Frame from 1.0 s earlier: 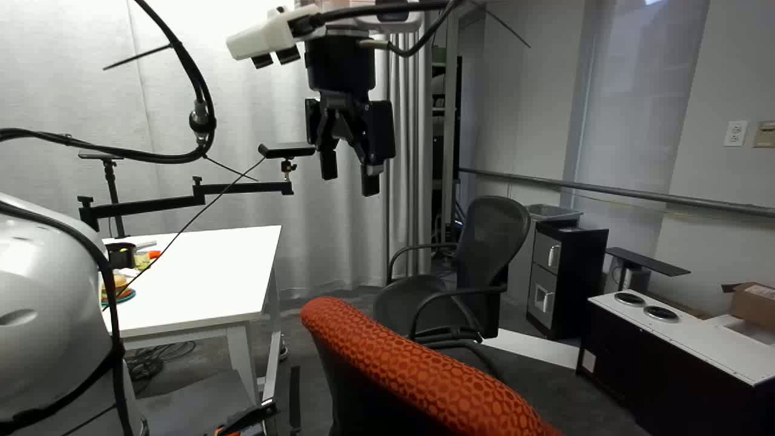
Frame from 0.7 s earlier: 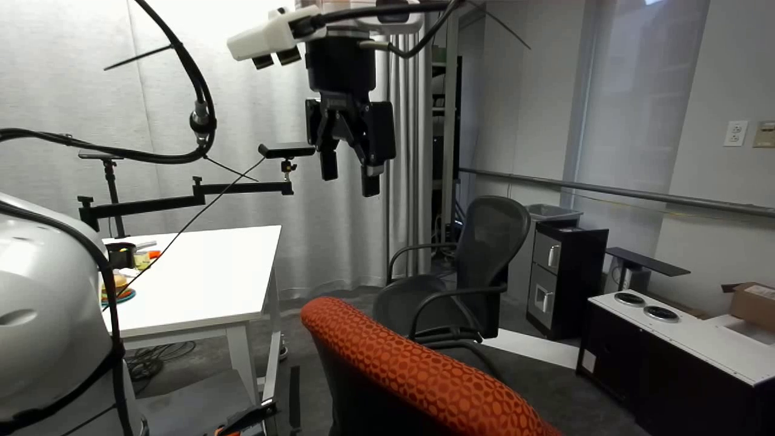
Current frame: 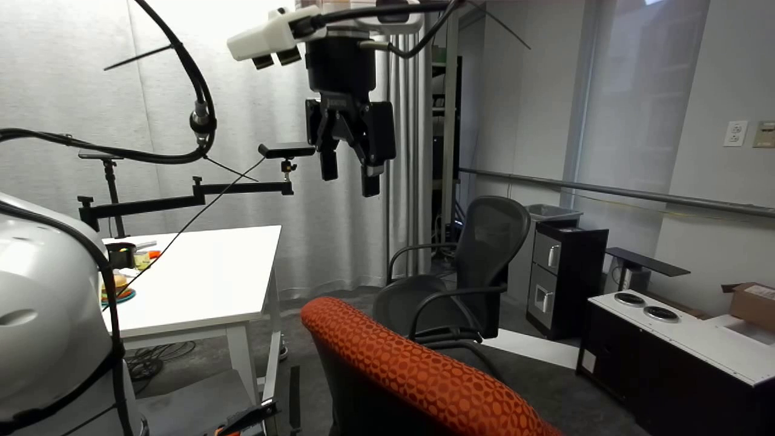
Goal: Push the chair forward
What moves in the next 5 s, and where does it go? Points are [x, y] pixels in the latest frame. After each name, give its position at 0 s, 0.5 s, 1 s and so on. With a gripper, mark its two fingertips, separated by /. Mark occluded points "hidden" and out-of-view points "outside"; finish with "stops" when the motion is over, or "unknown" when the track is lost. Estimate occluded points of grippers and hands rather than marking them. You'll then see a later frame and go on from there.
orange patterned office chair: [412, 385] [412, 385] [412, 385] [412, 385] [412, 385] [412, 385] [412, 385] [412, 385] [412, 385] [415, 385] [433, 381]
black two-finger gripper: [329, 178]/[371, 195] [329, 178]/[371, 195] [329, 178]/[371, 195] [333, 192]/[376, 208] [349, 246]/[396, 260] [333, 289]/[371, 314] [317, 333]/[349, 368] [311, 378]/[344, 416] [315, 418]/[357, 435] [328, 435]/[385, 435] [358, 435]/[420, 435]

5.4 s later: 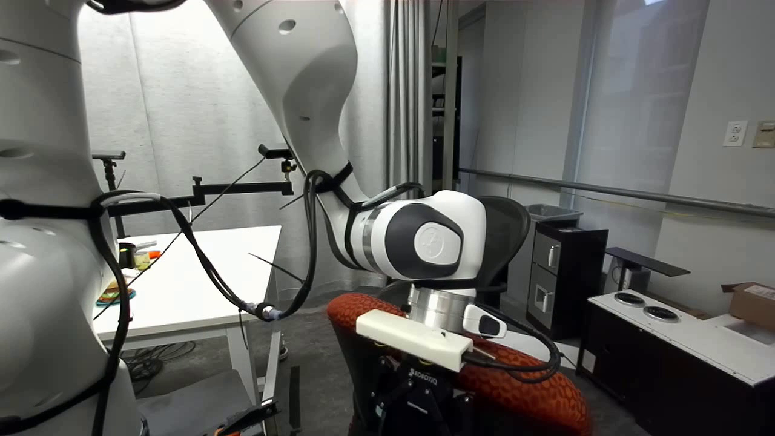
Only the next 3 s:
orange patterned office chair: [447, 379] [467, 374] [481, 369] [486, 366] stops
black two-finger gripper: [381, 435]/[448, 435] [421, 421]/[486, 435] [479, 408]/[547, 415] [506, 397]/[574, 399] [520, 392]/[588, 393] [534, 391]/[602, 388] [546, 411]/[616, 407]

